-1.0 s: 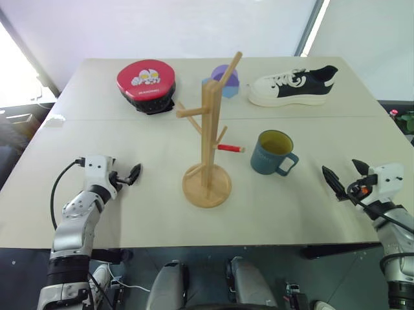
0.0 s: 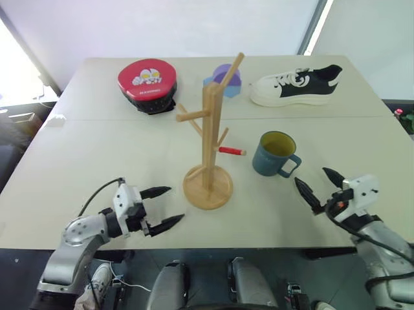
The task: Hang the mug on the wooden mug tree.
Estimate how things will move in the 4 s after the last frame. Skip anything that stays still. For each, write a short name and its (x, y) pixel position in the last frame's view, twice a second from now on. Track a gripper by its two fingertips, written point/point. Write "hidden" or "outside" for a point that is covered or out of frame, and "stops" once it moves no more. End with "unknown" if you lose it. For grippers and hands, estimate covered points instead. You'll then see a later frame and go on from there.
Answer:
blue mug with yellow interior: (274, 153) (274, 153) (274, 153) (265, 166) (246, 186) (235, 179) (228, 176) (227, 173) (226, 171)
left gripper: (171, 188)/(184, 214) (194, 188)/(206, 220) (198, 184)/(211, 216) (189, 176)/(203, 205) (175, 164)/(191, 189) (169, 155)/(183, 182) (165, 152)/(179, 178) (158, 150)/(174, 172) (142, 148)/(163, 163)
right gripper: (295, 177)/(323, 168) (288, 170)/(317, 165) (285, 165)/(309, 163) (277, 165)/(287, 161) (261, 165)/(264, 160) (250, 155)/(253, 148) (248, 151)/(253, 140) (259, 151)/(270, 132) (281, 148)/(299, 130)

